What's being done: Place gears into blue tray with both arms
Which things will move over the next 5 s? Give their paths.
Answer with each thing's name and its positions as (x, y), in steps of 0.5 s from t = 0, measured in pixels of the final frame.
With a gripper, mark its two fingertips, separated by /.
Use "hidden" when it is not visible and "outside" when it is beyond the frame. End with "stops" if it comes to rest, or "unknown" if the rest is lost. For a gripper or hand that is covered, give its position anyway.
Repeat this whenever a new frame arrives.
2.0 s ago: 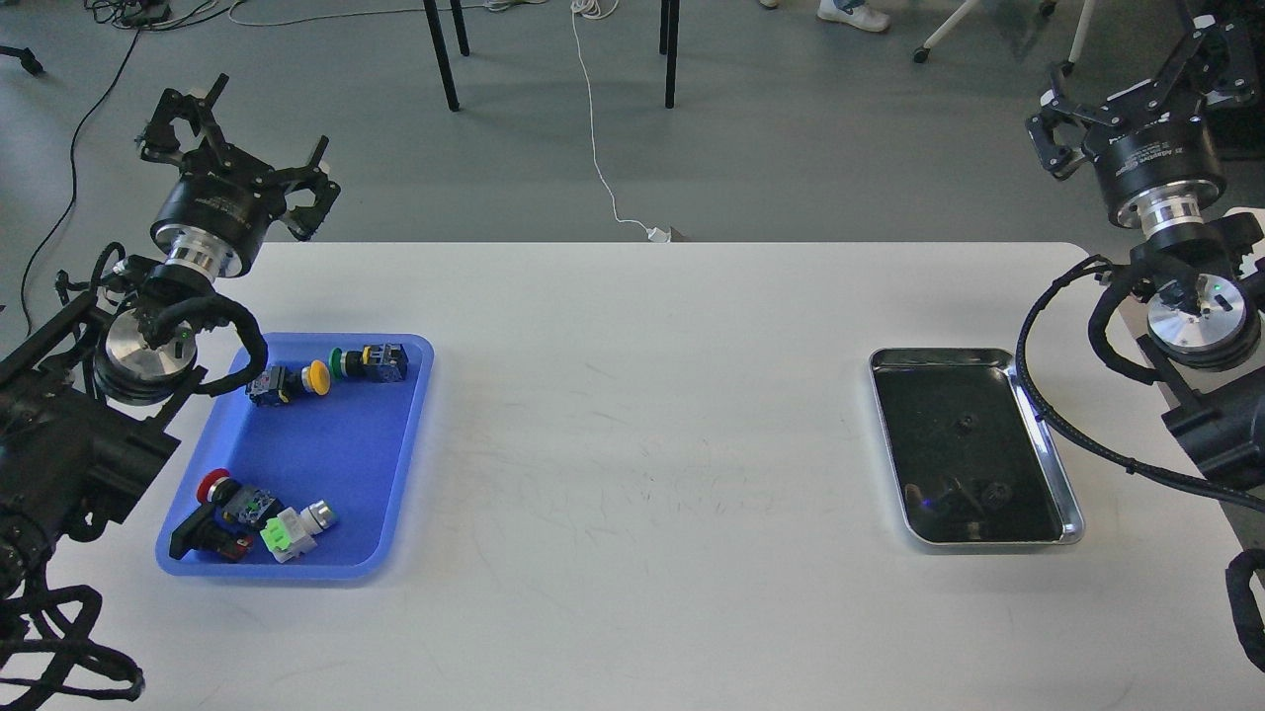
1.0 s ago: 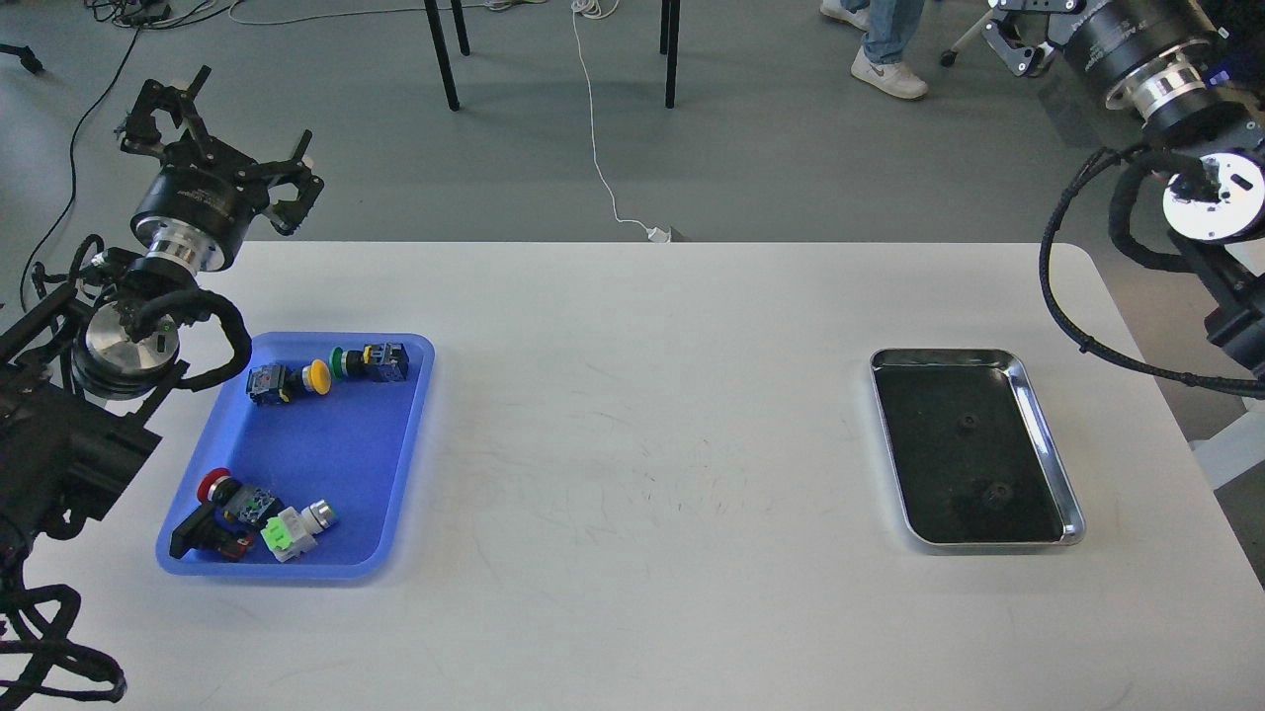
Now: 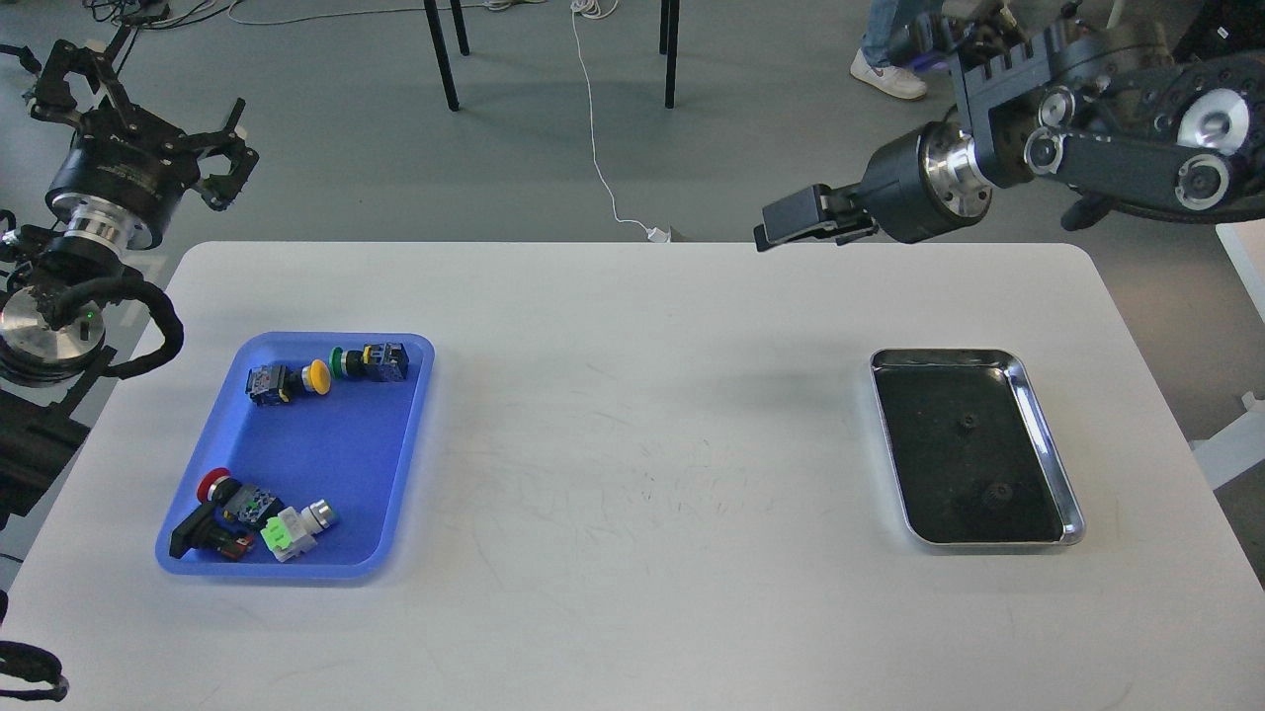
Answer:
small black gear: (967, 421) (967, 421) (967, 421) (967, 421) (957, 423) (927, 386) (719, 421) (623, 446) (634, 462) stops
robot's left gripper: (124, 42)/(230, 103) (106, 44)/(214, 105) (111, 52)/(217, 112) (111, 58)/(216, 118) (107, 57)/(212, 117) (88, 52)/(196, 113) (80, 52)/(189, 114) (68, 49)/(178, 112) (53, 45)/(165, 109) (142, 27)/(230, 112) (543, 110)/(524, 175)
robot's right gripper: (761, 238)/(835, 234) (903, 392)/(964, 357) (941, 422)/(987, 397) (939, 426)/(975, 409) (948, 432)/(965, 424) (930, 395)/(943, 388) (693, 385)/(706, 379) (617, 460)/(633, 452) (610, 462)/(652, 443) (619, 179)/(672, 206) (959, 59)/(929, 141)

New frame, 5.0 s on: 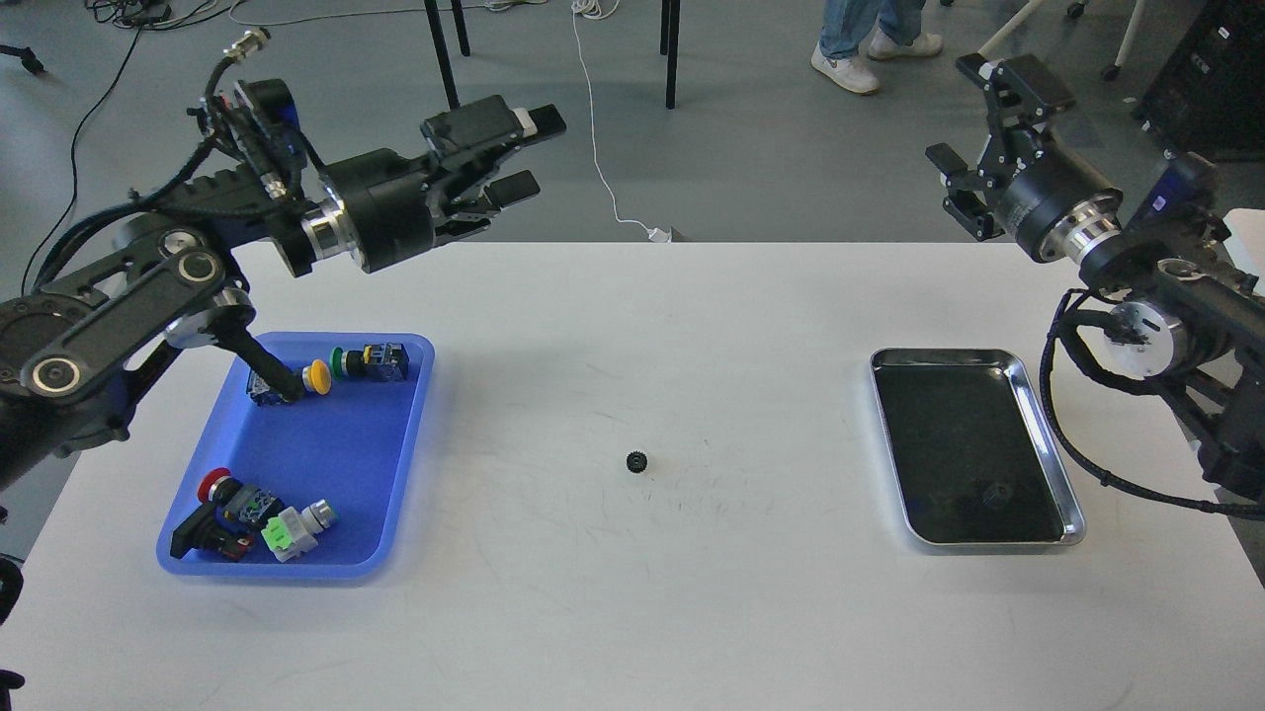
small black gear: (635, 462) (635, 462) (635, 462) (635, 462) (636, 437) (425, 370) (335, 425) (295, 432) stops
robot's left gripper: (555, 118)/(533, 179) (669, 427)/(624, 380) (662, 467)/(637, 427) (650, 465)/(635, 442) (643, 461)/(638, 454) (443, 342)/(436, 337) (345, 423)/(336, 419) (317, 437)/(277, 421) (297, 328)/(238, 331) outside/(223, 90) outside/(251, 58)
robot's right gripper: (967, 61)/(934, 143) (1079, 143)/(1001, 211) (1080, 155)/(999, 221) (1067, 158)/(987, 223) (1061, 155)/(982, 221) (1069, 145)/(988, 211) (1074, 138)/(994, 205) (1078, 138)/(997, 206) (1142, 118)/(1058, 192) (1119, 38)/(1085, 130) (899, 245)/(958, 260)

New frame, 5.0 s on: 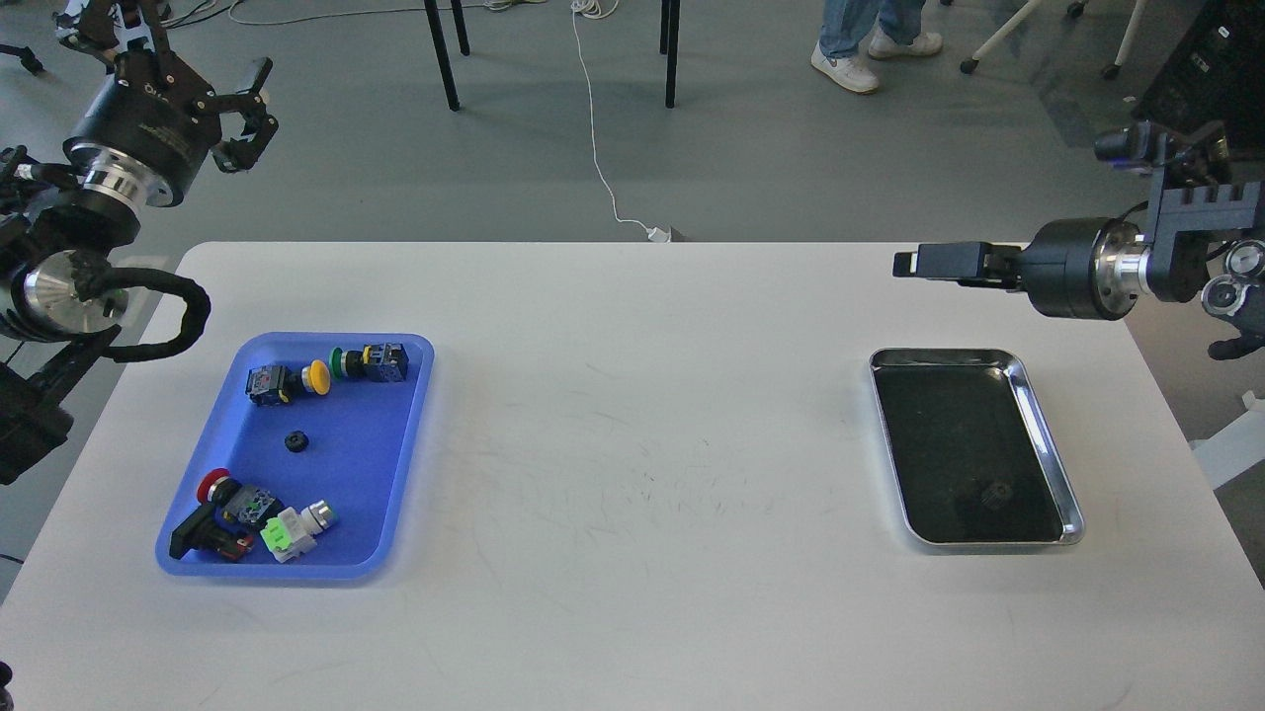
small black gear: (996, 494) (996, 494) (996, 494) (996, 494) (978, 473) (927, 408) (829, 379) (736, 416) (678, 433) stops
robot's left gripper: outside/(253, 59) outside/(259, 71) (164, 5)/(253, 87) (166, 10)/(254, 92) (167, 6)/(256, 89) (162, 5)/(252, 88) (160, 5)/(250, 88) (148, 10)/(237, 93) (139, 26)/(228, 107) (121, 19)/(211, 102) outside/(416, 70)
robot's right gripper: (898, 252)/(958, 266) (941, 473)/(987, 442) (992, 498)/(1028, 467) (975, 505)/(1006, 480) (981, 503)/(995, 491) (967, 476)/(976, 467) (809, 381)/(818, 372) (658, 426)/(667, 418) (669, 439)/(694, 417) (603, 372)/(654, 344) (853, 83)/(882, 129)

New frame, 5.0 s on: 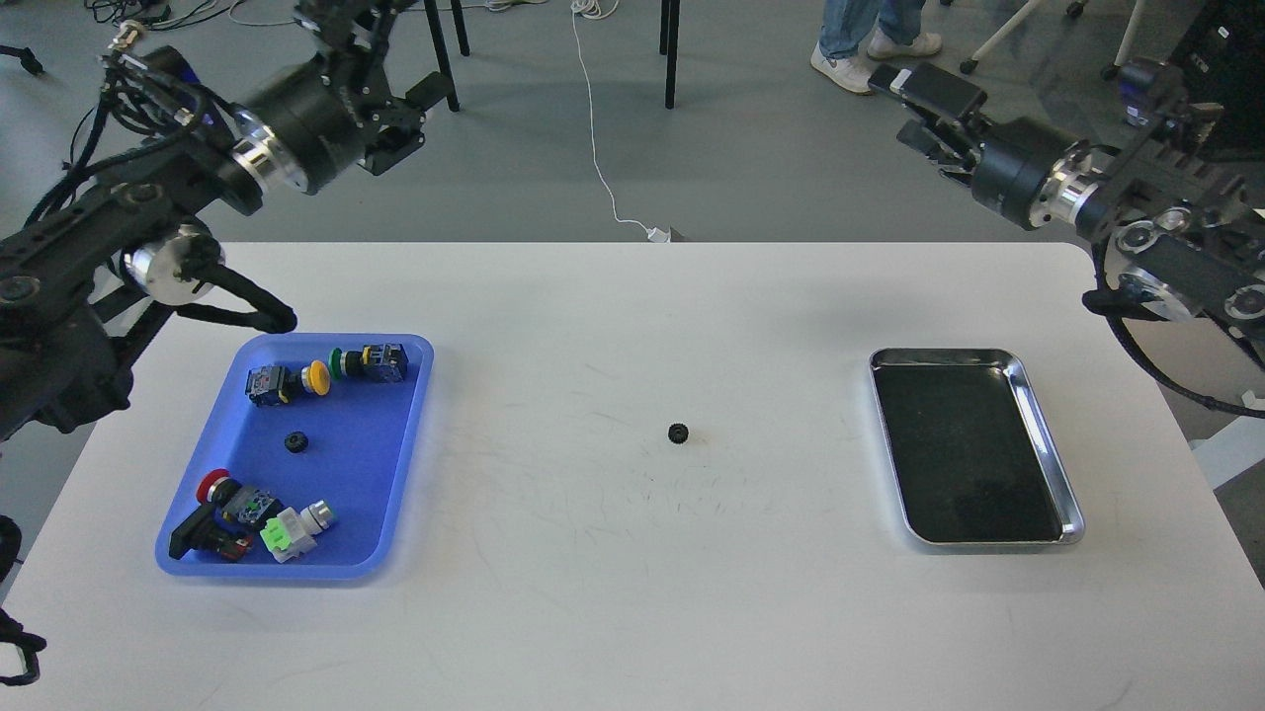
small black gear: (678, 433) (678, 433) (678, 433) (678, 433) (669, 418) (643, 373) (427, 409) (368, 425) (362, 445) stops
robot's left gripper: outside/(428, 73) (742, 280)/(688, 276) (737, 459)/(700, 411) (719, 445)/(688, 409) (693, 445)/(685, 437) (665, 379)/(658, 373) (422, 404)/(413, 397) (374, 427)/(360, 419) (377, 436)/(329, 408) (340, 157)/(313, 205) outside/(322, 68)
robot's right gripper: (863, 80)/(890, 129) (1116, 156)/(1073, 233) (1113, 198)/(1061, 273) (1101, 200)/(1049, 276) (1101, 189)/(1046, 264) (1108, 178)/(1051, 255) (1108, 176)/(1050, 252) (1113, 168)/(1054, 245) (1112, 169)/(1052, 246) (1234, 59)/(1138, 137) outside/(1083, 60)

